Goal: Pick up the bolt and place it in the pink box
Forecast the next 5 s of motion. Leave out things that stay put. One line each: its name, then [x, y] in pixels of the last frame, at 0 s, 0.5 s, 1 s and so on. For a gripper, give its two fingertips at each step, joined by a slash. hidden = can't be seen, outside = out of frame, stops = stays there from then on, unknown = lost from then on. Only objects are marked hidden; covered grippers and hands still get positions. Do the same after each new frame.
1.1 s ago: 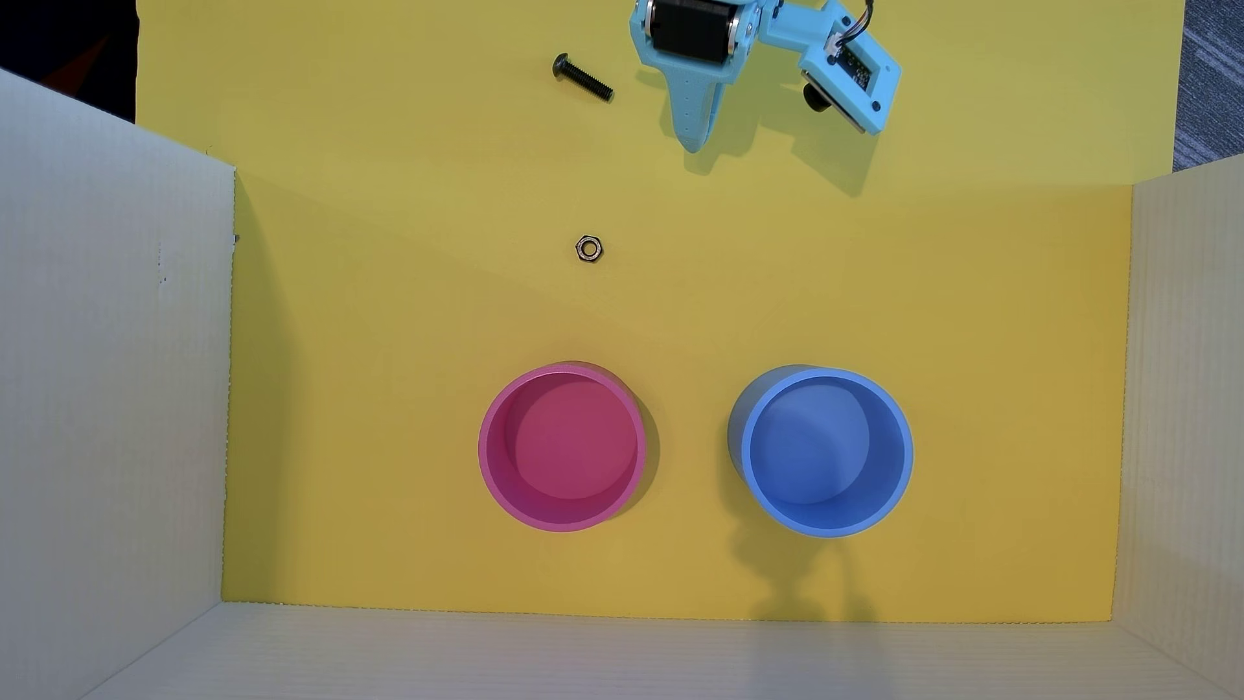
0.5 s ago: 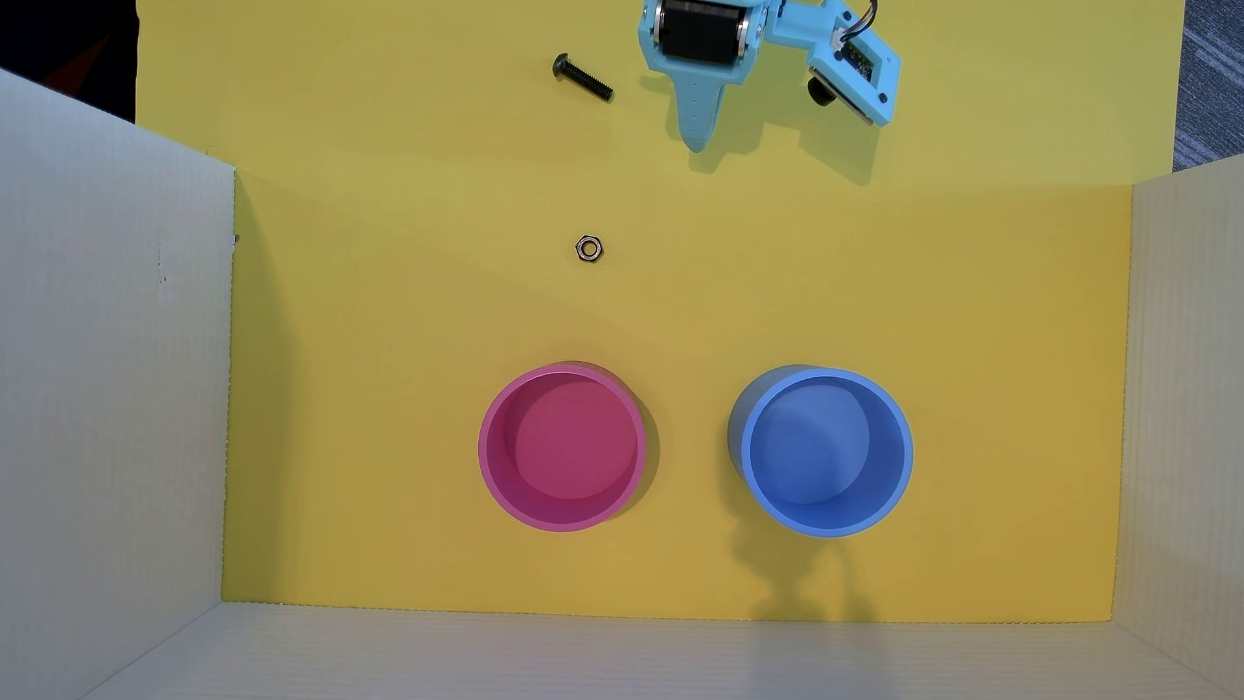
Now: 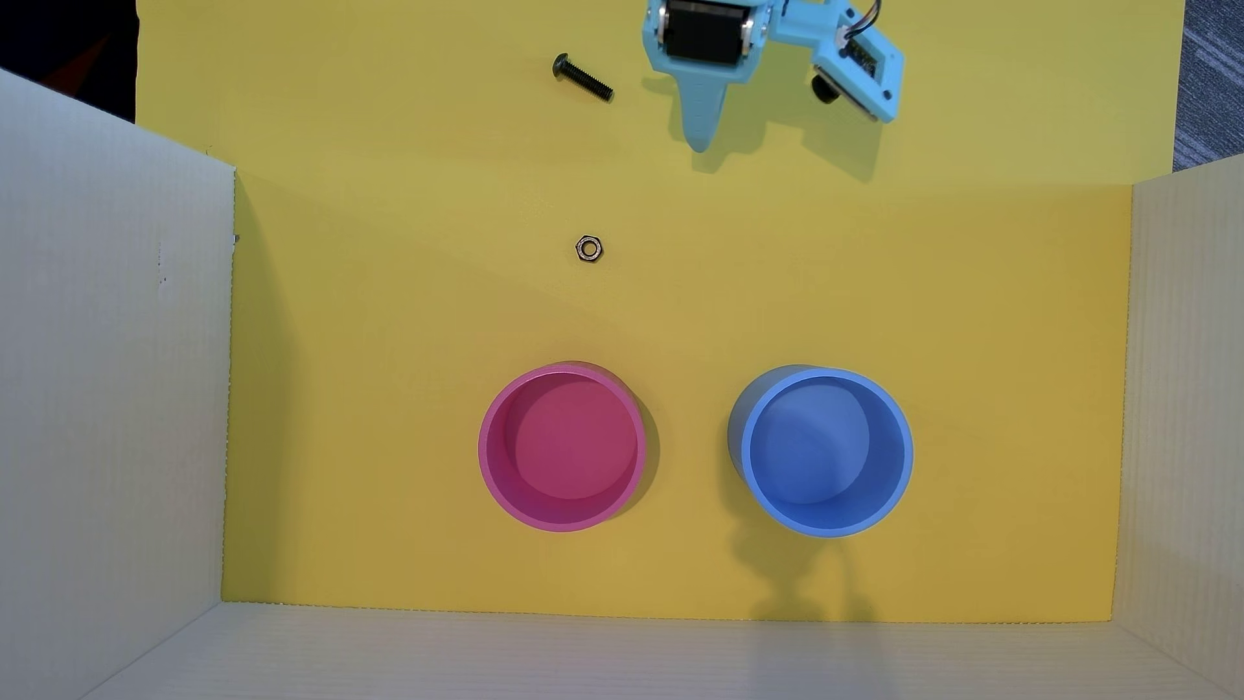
gripper: [697, 142]/[697, 143] [660, 139]/[660, 140] [602, 125]/[601, 126] [490, 75]/[489, 76] [504, 104]/[496, 109] [533, 68]/[524, 86] [550, 55]/[542, 79] [570, 39]/[563, 66] [578, 57]/[574, 85] [592, 46]/[588, 74] [593, 44]/[593, 49]

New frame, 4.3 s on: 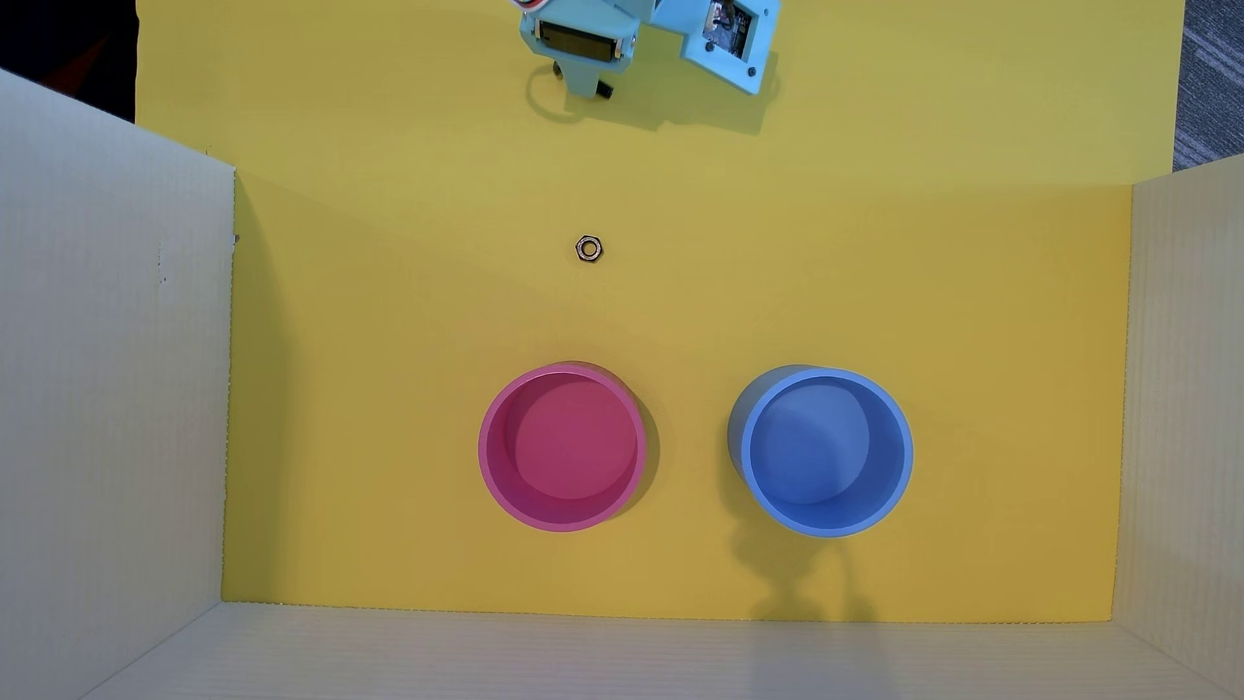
black bolt: [581, 78] hidden hidden [568, 128] [610, 218] hidden hidden [597, 404] stops
gripper: [588, 49]/[584, 78] [593, 44]/[591, 62] [569, 77]/[569, 81] [562, 129]/[561, 133] [613, 212]/[612, 217] [587, 359]/[586, 364] [589, 424]/[587, 433] [594, 390]/[594, 393] [705, 214]/[705, 215] [739, 118]/[740, 119] [716, 121]/[716, 122]

